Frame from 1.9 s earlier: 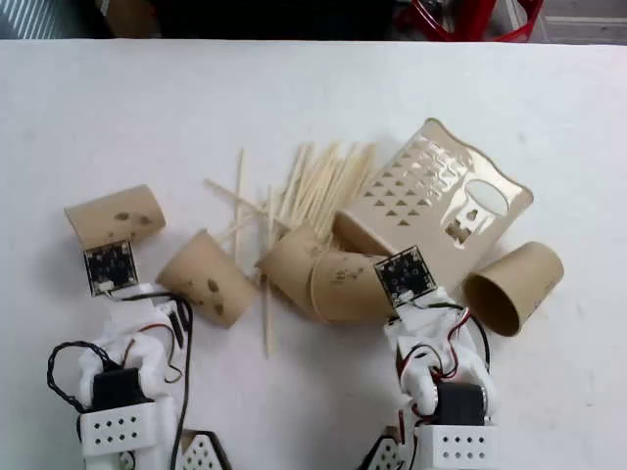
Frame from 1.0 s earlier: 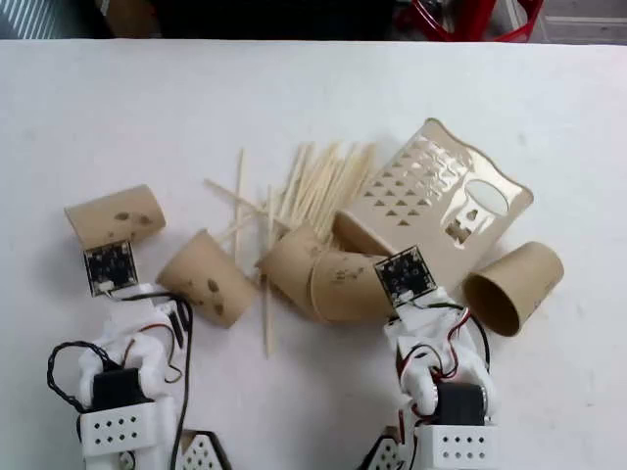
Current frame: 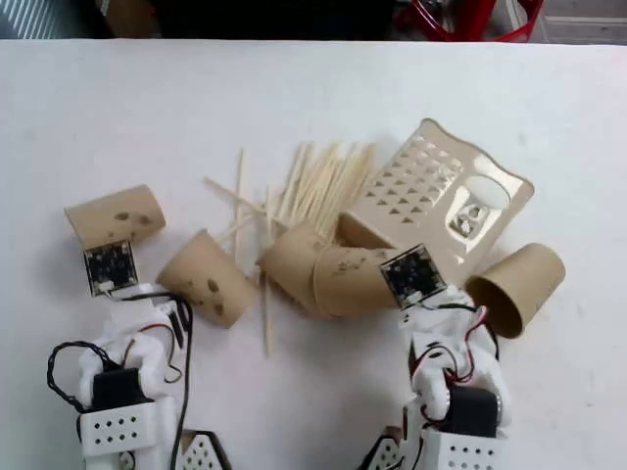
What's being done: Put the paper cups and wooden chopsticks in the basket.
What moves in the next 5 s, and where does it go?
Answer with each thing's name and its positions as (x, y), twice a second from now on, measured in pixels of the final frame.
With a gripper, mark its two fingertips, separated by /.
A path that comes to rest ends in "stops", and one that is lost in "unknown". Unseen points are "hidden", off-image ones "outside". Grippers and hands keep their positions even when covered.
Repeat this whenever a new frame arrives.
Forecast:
beige plastic basket: (437, 209) (439, 216) (441, 220) (441, 220) (444, 222) (454, 206) (470, 136) (466, 145) (472, 173) (478, 191) (482, 202)
brown paper cup: (516, 289) (524, 296) (529, 301) (530, 303) (538, 301) (574, 304) (603, 323) (607, 332) stops
brown paper cup: (304, 270) (304, 271) (305, 271) (305, 271) (299, 288) (302, 298) (338, 303) stops
brown paper cup: (360, 281) (380, 303) (393, 316) (393, 316) (389, 347) (388, 380) stops
right gripper: (441, 293)/(425, 300) (483, 270)/(455, 271) (518, 228)/(472, 228) (522, 205)/(467, 212) (513, 210)/(466, 210) (524, 182)/(491, 177) (549, 122)/(517, 114) (550, 126)/(520, 133) (576, 188)/(524, 184) (584, 227)/(520, 218) (576, 243)/(507, 240)

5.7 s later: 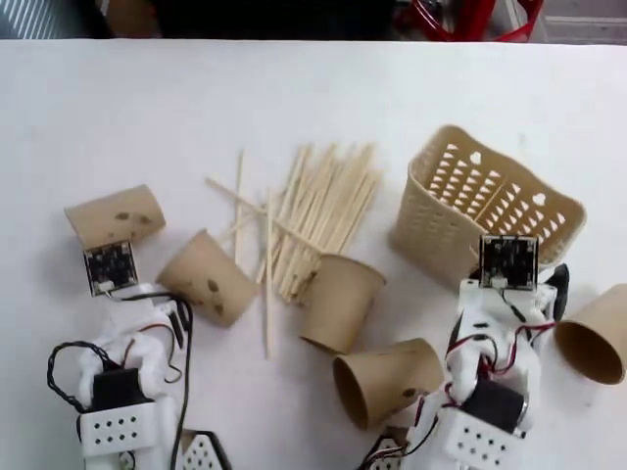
brown paper cup: (604, 332) (604, 332) (604, 332) (604, 332) (604, 332) (604, 332) (604, 332) (604, 332) (608, 331) (614, 326) (608, 302)
right gripper: (563, 266)/(490, 269) (578, 289)/(516, 290) (592, 312)/(543, 310) (580, 342)/(571, 333) (567, 359)/(583, 344) (566, 364)/(583, 346) (566, 358)/(583, 340) (570, 367)/(591, 342) (584, 362)/(597, 348) (611, 350)/(620, 343) (623, 314)/(617, 315)

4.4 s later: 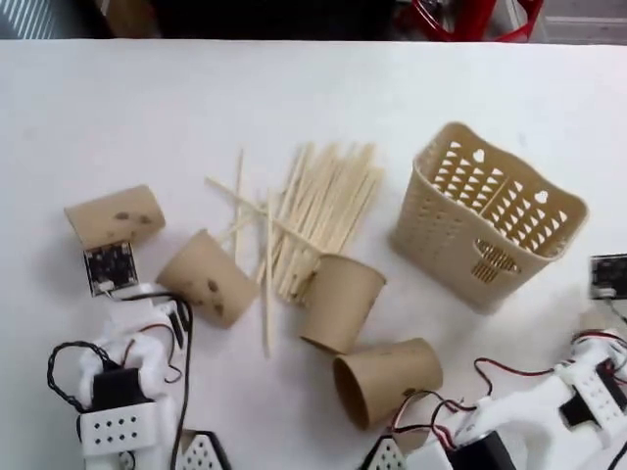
brown paper cup: (614, 331) (614, 308) (584, 276) (554, 243) (530, 216) (530, 216) (530, 216) (541, 207) (549, 201) (534, 213) (527, 221)
left gripper: (137, 299)/(155, 296) (137, 299)/(155, 296) (137, 299)/(155, 296) (137, 299)/(155, 296) (137, 299)/(155, 296) (137, 299)/(155, 296) (137, 297)/(155, 294) (84, 273)/(96, 268) (51, 265)/(66, 262) (36, 238)/(53, 237) (41, 228)/(70, 229)
right gripper: (607, 357)/(619, 348) (625, 320)/(622, 322) (607, 287)/(598, 287) (586, 254)/(573, 252) (570, 227)/(554, 224) (571, 225)/(555, 221) (569, 217)/(550, 214) (580, 210)/(561, 207) (587, 212)/(568, 209) (575, 219)/(554, 215) (556, 222)/(531, 220)

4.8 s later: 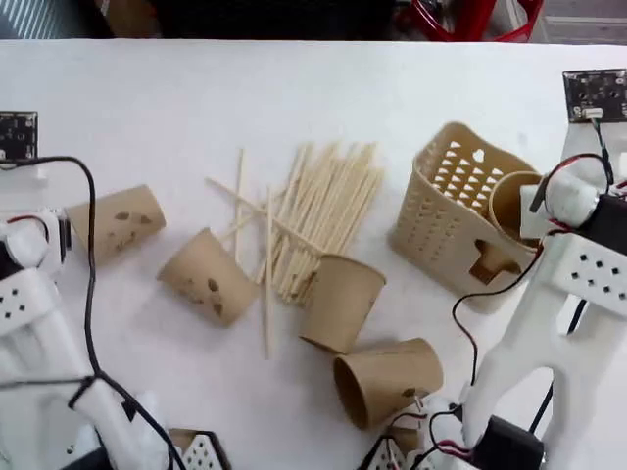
brown paper cup: (527, 221) (527, 221) (523, 225) (516, 231) (522, 225) (527, 221) stops
brown paper cup: (115, 224) (115, 224) (119, 220) (101, 198) (49, 157) (106, 41) (377, 129) (511, 186) (529, 198) (527, 194) (524, 189)
left gripper: (34, 228)/(54, 228) (50, 227)/(94, 230) (73, 223)/(130, 229) (77, 207)/(111, 210) (54, 166)/(70, 167) (106, 73)/(121, 72) (364, 154)/(370, 165) (491, 209)/(493, 222) (506, 219)/(509, 233) (511, 208)/(515, 223) (517, 194)/(522, 211)
right gripper: (570, 215)/(547, 211) (534, 233)/(507, 235) (511, 243)/(479, 247) (502, 252)/(464, 258) (509, 246)/(472, 251) (534, 259)/(507, 248) (552, 366)/(534, 355) (560, 392)/(542, 382) stops

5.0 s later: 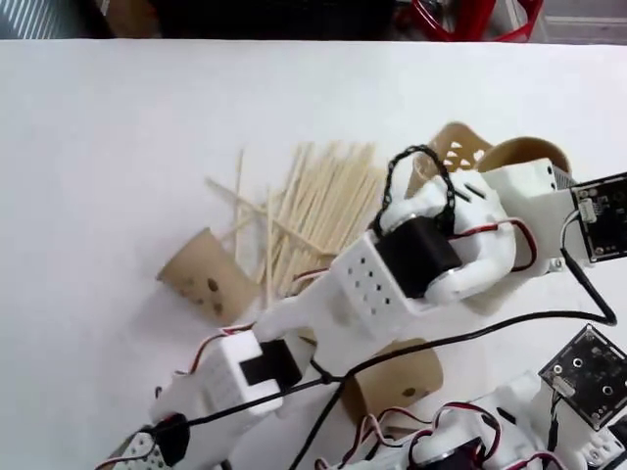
beige plastic basket: (488, 215) (488, 215) (488, 215) (488, 215) (488, 215) (484, 205) (475, 180) (473, 162) stops
brown paper cup: (527, 221) (527, 221) (527, 221) (527, 221) (527, 220) (524, 200) (518, 160) (516, 140) stops
brown paper cup: (524, 189) (528, 197) (531, 206) (533, 211) (532, 210) (528, 192) (522, 153) (520, 134) stops
left gripper: (517, 194)/(522, 211) (379, 154)/(388, 165) (240, 114)/(255, 119) (149, 107)/(166, 109) (137, 132)/(154, 135) (137, 132)/(154, 135) (137, 132)/(154, 135) (139, 134)/(154, 139) (145, 145)/(154, 156) (157, 164)/(159, 184) (188, 219)/(178, 258)
right gripper: (559, 392)/(541, 382) (584, 350)/(561, 341) (608, 309)/(581, 301) (606, 259)/(577, 250) (577, 224)/(548, 214) (564, 212)/(538, 201) (555, 173)/(532, 165) (548, 154)/(525, 147) (540, 153)/(512, 147) (520, 163)/(490, 161) (451, 222)/(426, 234)

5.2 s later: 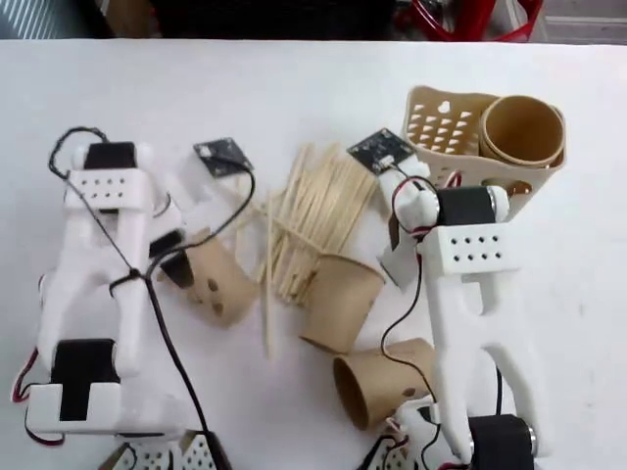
brown paper cup: (208, 278) (218, 246) (272, 176) (398, 86) (517, 106) (507, 102) (525, 107) (528, 125) stops
left gripper: (200, 241)/(186, 287) (199, 242)/(190, 269) (239, 192)/(235, 210) (353, 115)/(351, 133) (480, 123)/(480, 140) (486, 106)/(492, 121) (504, 109)/(510, 123) (467, 88)/(479, 110) (187, 107)/(209, 118) (151, 205)/(192, 215) (150, 209)/(190, 215)
right gripper: (423, 245)/(401, 262) (458, 240)/(434, 254) (514, 269)/(490, 274) (591, 345)/(570, 336) (549, 371)/(528, 362) (543, 374)/(522, 365) (543, 374)/(522, 365) (541, 373)/(520, 364) (497, 324)/(474, 327) (414, 261)/(393, 281) (365, 305)/(353, 331)

